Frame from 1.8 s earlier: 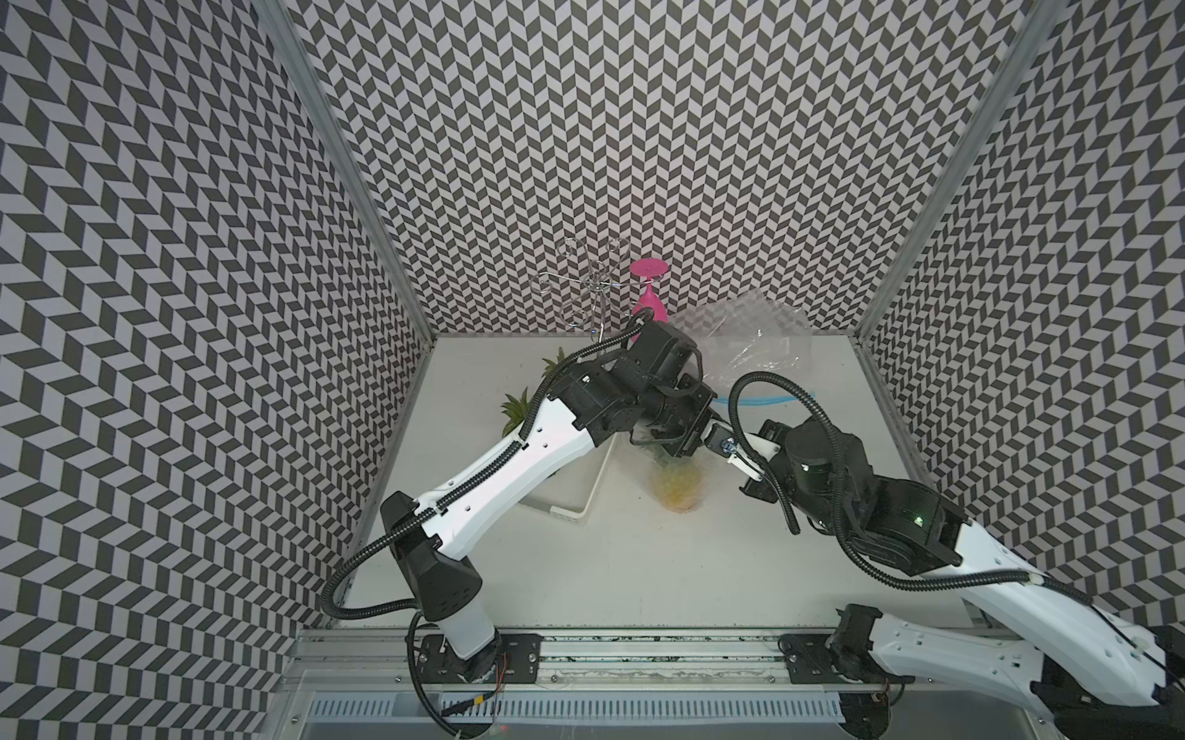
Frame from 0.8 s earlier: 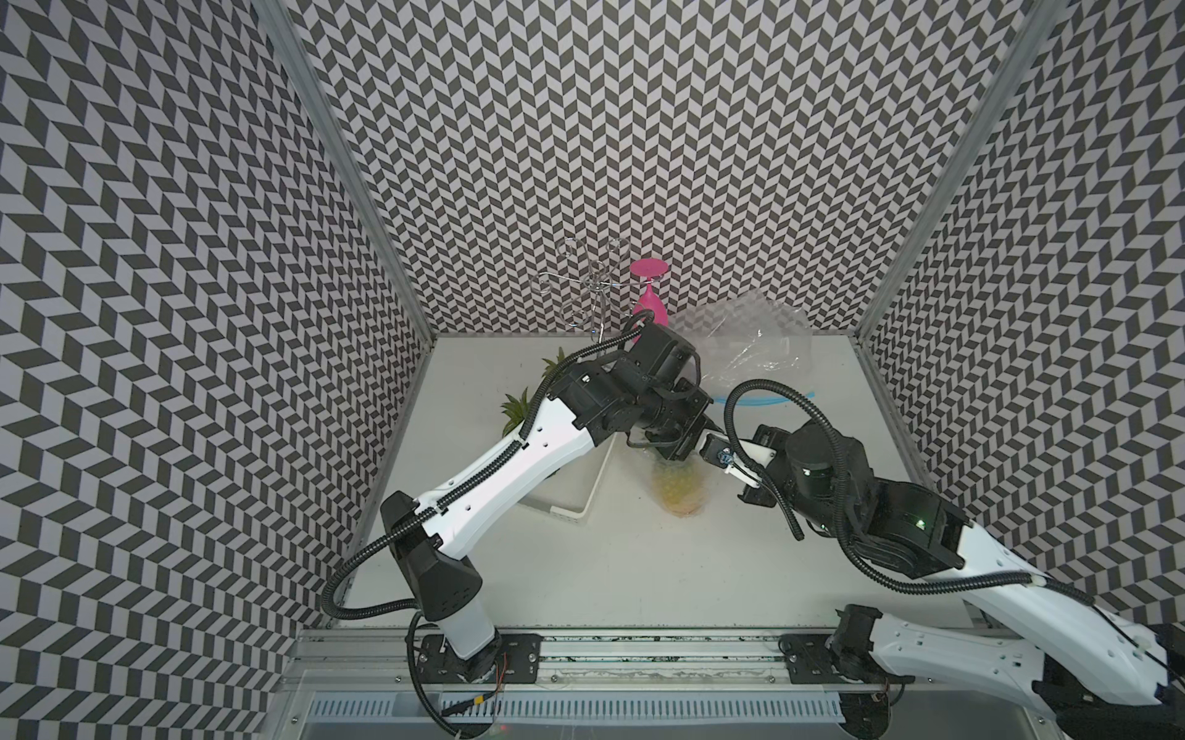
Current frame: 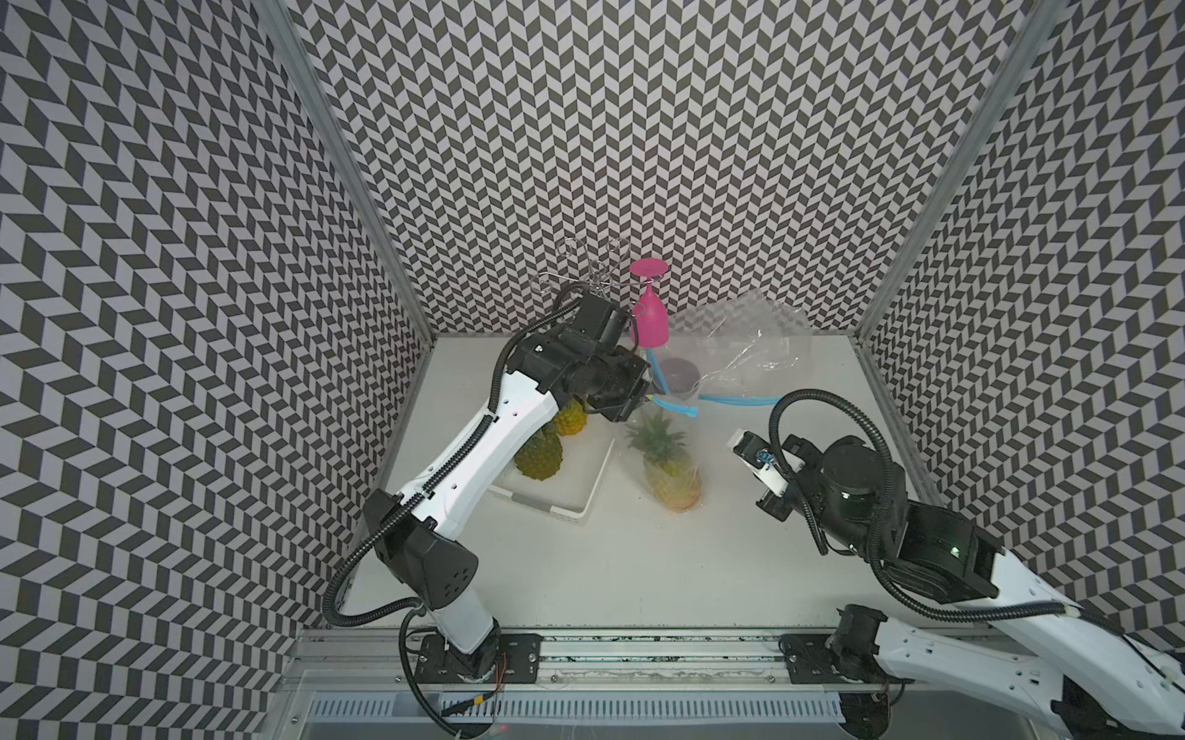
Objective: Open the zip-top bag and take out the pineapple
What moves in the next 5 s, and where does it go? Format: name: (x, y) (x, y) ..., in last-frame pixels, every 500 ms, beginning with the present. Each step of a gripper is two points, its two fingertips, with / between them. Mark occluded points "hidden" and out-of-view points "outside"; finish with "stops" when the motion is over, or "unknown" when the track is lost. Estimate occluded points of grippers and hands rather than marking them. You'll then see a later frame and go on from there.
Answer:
yellow pineapple: (668, 466) (655, 457) (661, 460) (663, 466) (658, 464) (650, 446) (653, 452) (657, 466) stops
robot's left gripper: (651, 395)/(652, 393) (652, 388)/(653, 386) (682, 403)/(683, 401) (682, 404)/(684, 402) (679, 403)/(681, 401) (627, 375)/(628, 373) (667, 391)/(668, 389) (670, 397)/(677, 387) (676, 399)/(688, 382) (677, 403)/(680, 399) (669, 404)/(671, 401)
robot's right gripper: (737, 447)/(738, 445) (732, 448)/(742, 435) (702, 443)/(718, 417) (716, 423)/(721, 415) (720, 424)/(721, 423) (731, 431)/(732, 430) (701, 430)/(719, 403) (705, 412)/(705, 410) (702, 414)/(702, 413) (699, 420)/(700, 419) (704, 432)/(705, 431)

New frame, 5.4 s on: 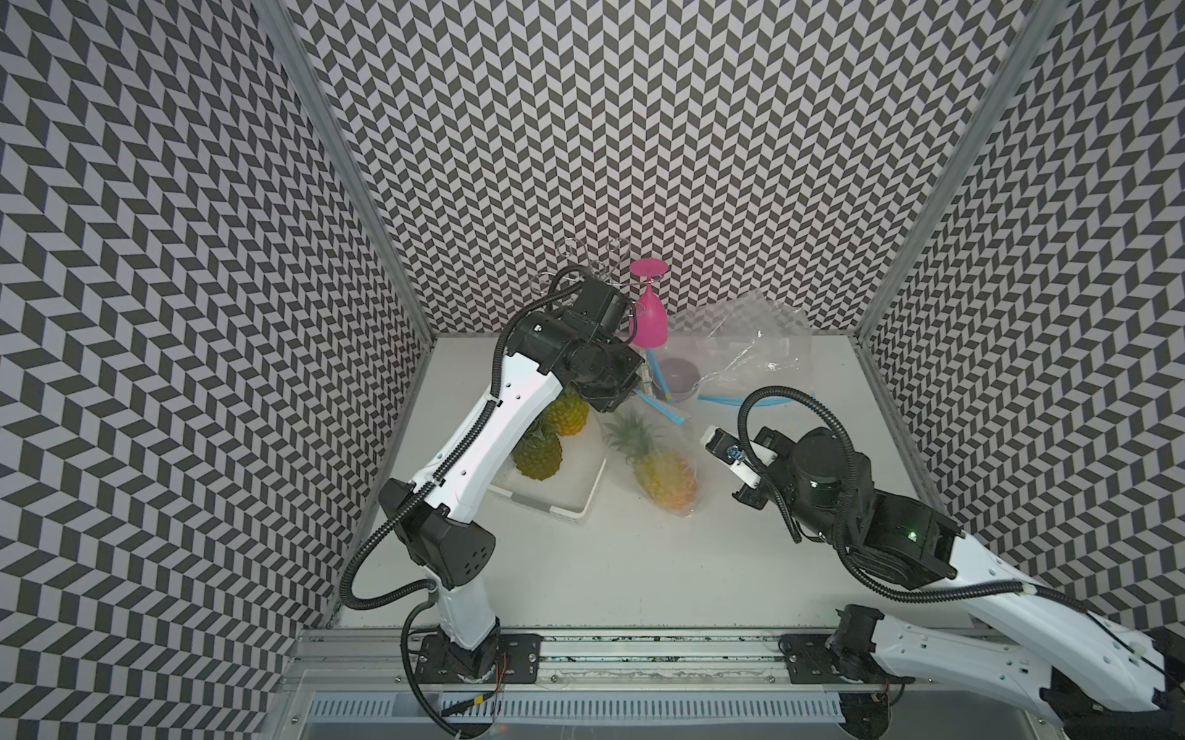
robot's left gripper: (635, 390)/(638, 387) (654, 398)/(655, 396) (659, 402)/(665, 394) (662, 400)/(667, 394) (657, 399)/(660, 396) (635, 388)/(638, 384) (604, 367)/(606, 365) (628, 366)/(630, 364) (616, 366)/(618, 364) (642, 370)/(645, 368) (648, 369)/(650, 367)
robot's right gripper: (716, 438)/(717, 437) (693, 442)/(707, 420) (689, 431)/(690, 430) (692, 430)/(693, 429) (693, 441)/(694, 439) (699, 449)/(700, 448) (709, 452)/(710, 451) (707, 447)/(708, 446) (720, 454)/(721, 453) (712, 460)/(720, 448) (673, 398)/(690, 382)

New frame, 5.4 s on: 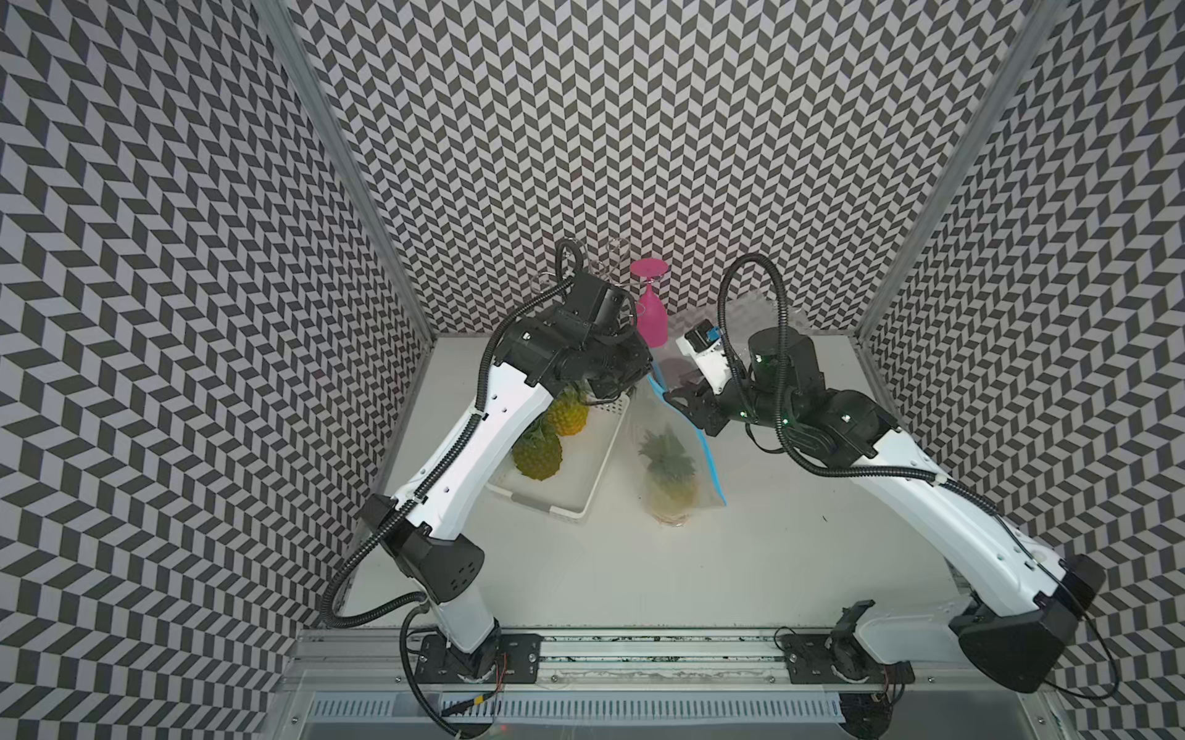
yellow pineapple: (670, 477) (670, 477) (670, 477) (670, 477) (670, 477) (673, 469) (678, 456) (679, 451) stops
clear zip-top bag with blue seal: (674, 459) (674, 459) (678, 461) (678, 460) (678, 458) (681, 451) (687, 443) stops
robot's left gripper: (648, 369)/(651, 368) (649, 369)/(651, 368) (651, 370)/(653, 369) (652, 370)/(654, 369) (654, 369)/(656, 367) (660, 363)/(662, 361) (661, 373)/(663, 371) (664, 375)/(666, 373) (667, 376)/(669, 375) (669, 378)/(671, 376) (670, 391)/(672, 389)
robot's right gripper: (664, 395)/(678, 381) (669, 395)/(683, 382) (667, 386)/(683, 371) (666, 390)/(678, 379) (675, 422)/(692, 415) (718, 388)/(736, 388) (679, 403)/(701, 398) (679, 402)/(688, 401) (677, 402)/(678, 402) (686, 411)/(687, 411) (672, 428)/(705, 427)

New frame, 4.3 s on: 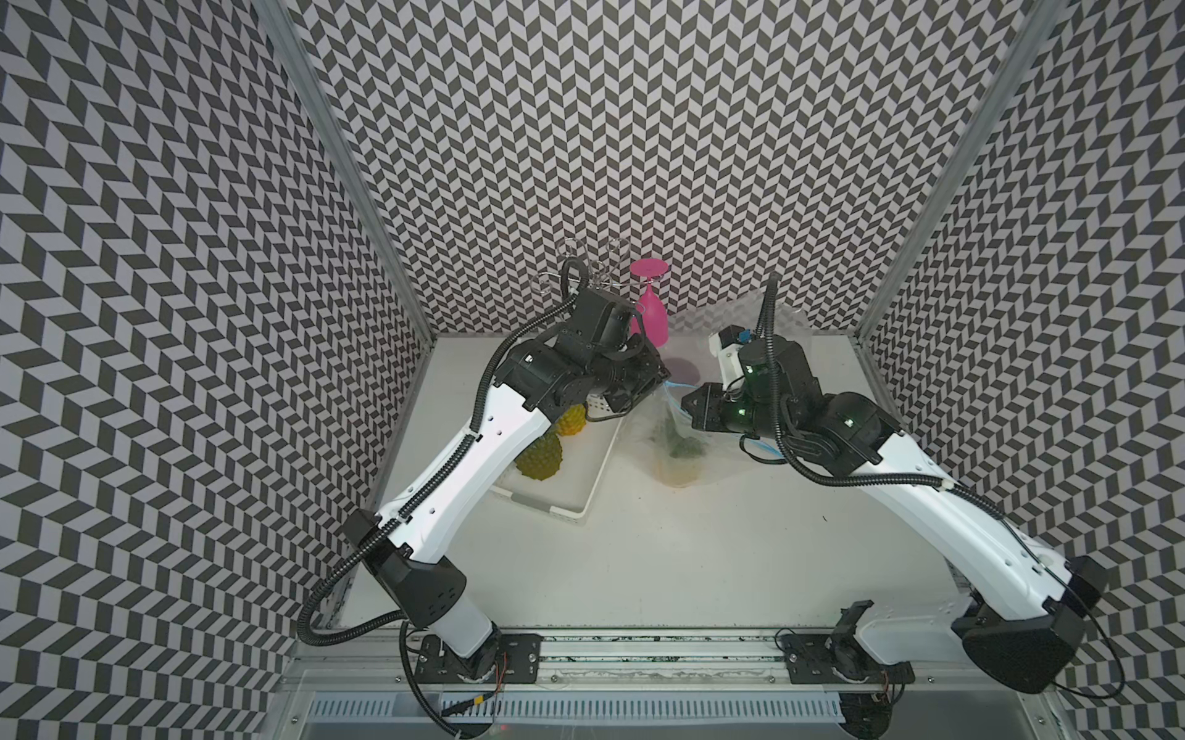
yellow pineapple: (679, 451) (682, 448) (682, 451) (681, 456) (680, 460) (697, 434) (721, 397) (718, 401) (708, 412) (698, 425) (700, 433)
clear zip-top bag with blue seal: (693, 440) (691, 440) (688, 444) (684, 449) (682, 451) (702, 423) (733, 384) (734, 388) (724, 400) (711, 413) (709, 422)
robot's left gripper: (668, 377)/(670, 375) (670, 381)/(672, 379) (678, 397)/(680, 395) (681, 404)/(683, 402) (682, 403)/(684, 401) (660, 386)/(685, 362) (649, 396)/(677, 363) (647, 402)/(668, 353) (644, 423)/(664, 373) (640, 439)/(659, 389) (633, 439)/(649, 389)
robot's right gripper: (682, 401)/(683, 401) (683, 428)/(706, 428) (663, 424)/(705, 421) (660, 440)/(705, 436) (662, 426)/(677, 424) (706, 408)/(710, 408) (759, 348)/(762, 350) (754, 368)/(757, 369) (728, 380)/(731, 379) (721, 392)/(724, 390) (721, 402)/(724, 399)

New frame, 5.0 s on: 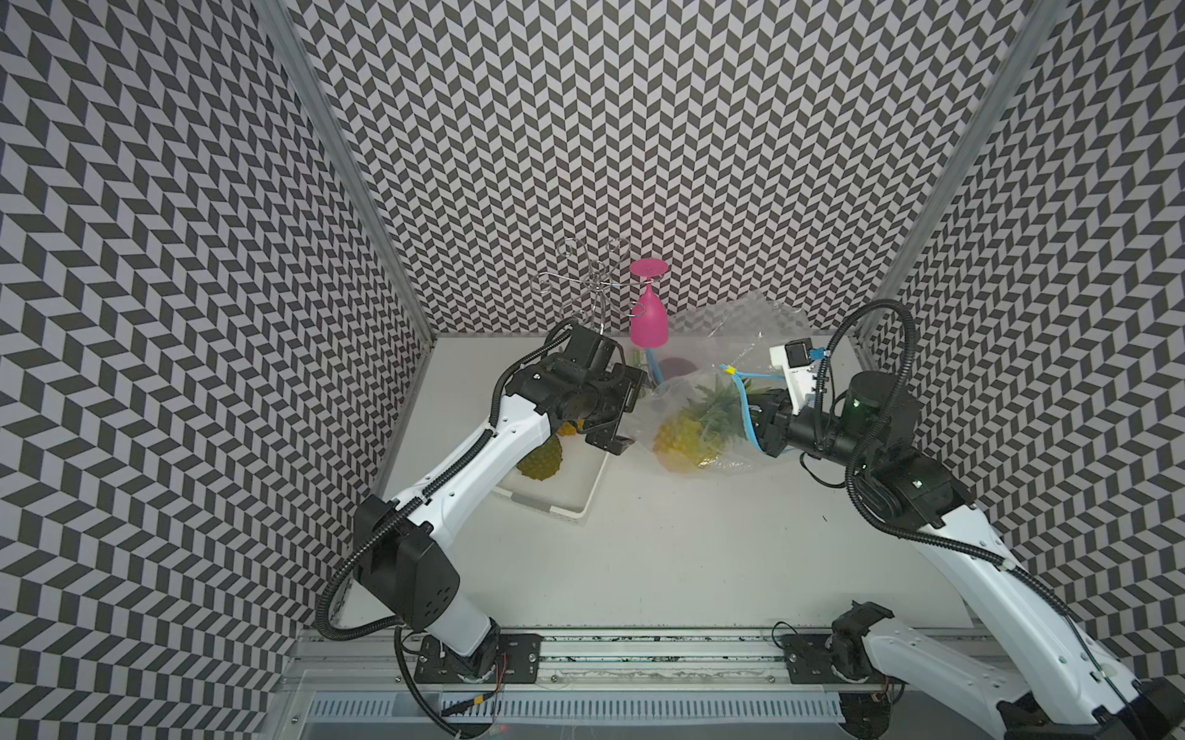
yellow pineapple: (700, 433) (700, 427) (705, 407) (744, 365) (773, 347) (781, 338) (772, 350) (757, 381) (694, 404) (630, 426) (580, 444)
clear zip-top bag with blue seal: (709, 422) (704, 420) (696, 413) (711, 405) (715, 414) (712, 438) (720, 466) (744, 464) (744, 460) stops
robot's left gripper: (634, 438)/(650, 388) (647, 439)/(658, 404) (642, 419)/(642, 418) (634, 422)/(634, 422) (627, 433)/(627, 433) (653, 421)/(654, 420) (686, 393)/(687, 392) (688, 380)/(714, 357) (572, 357)/(585, 349) (511, 444)/(524, 439) (514, 453)/(530, 447)
robot's right gripper: (721, 401)/(724, 399) (719, 399)/(722, 397) (731, 380)/(734, 378) (776, 339)/(780, 338) (811, 318)/(814, 318) (827, 290)/(831, 291) (806, 311)/(811, 312) (779, 345)/(784, 345) (616, 416)/(620, 412) (585, 415)/(589, 412) (581, 418)/(585, 416)

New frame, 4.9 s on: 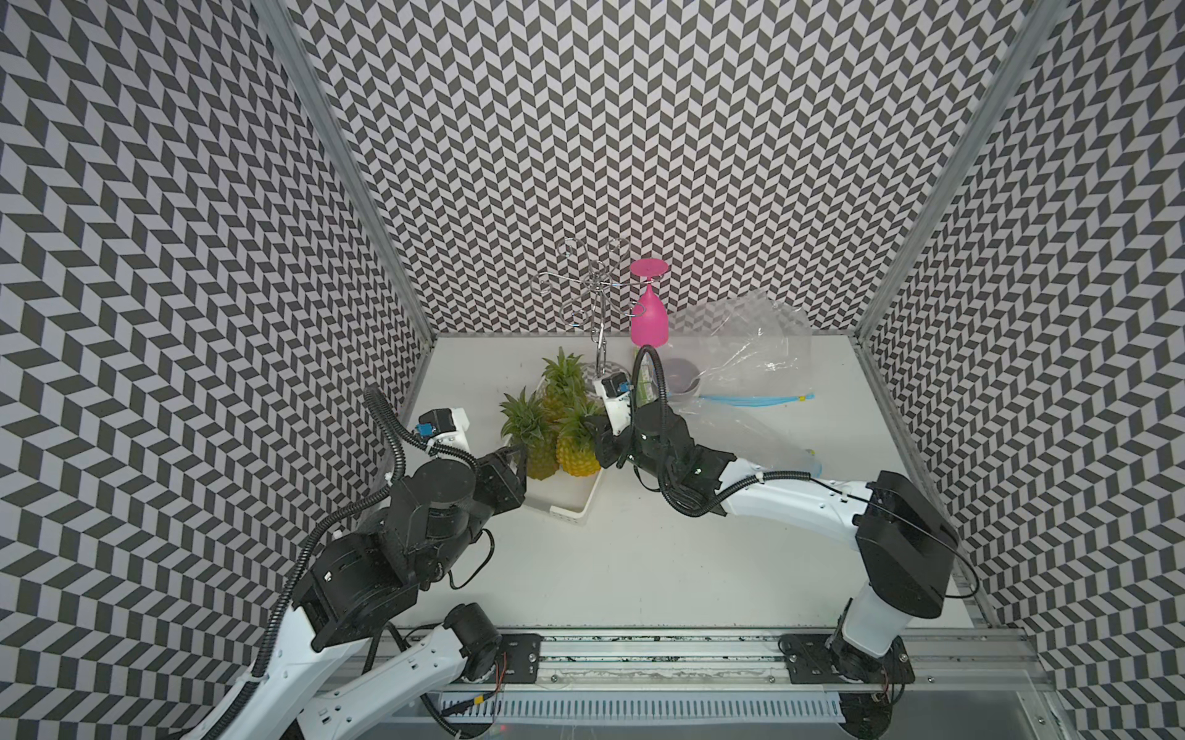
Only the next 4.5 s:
robot's left gripper: (513, 453)/(528, 447) (514, 457)/(540, 448) (485, 447)/(533, 421) (455, 497)/(487, 456) (406, 496)/(442, 457) (452, 441)/(496, 425) (460, 436)/(506, 426) (461, 433)/(508, 424) (462, 453)/(510, 446) (462, 429)/(509, 421)
robot's right gripper: (582, 416)/(586, 413) (566, 425)/(596, 405) (620, 369)/(667, 351) (794, 388)/(844, 410) (789, 421)/(840, 440) (788, 438)/(837, 448) (782, 432)/(830, 436) (785, 424)/(834, 429) (788, 448)/(837, 451) (789, 415)/(837, 420)

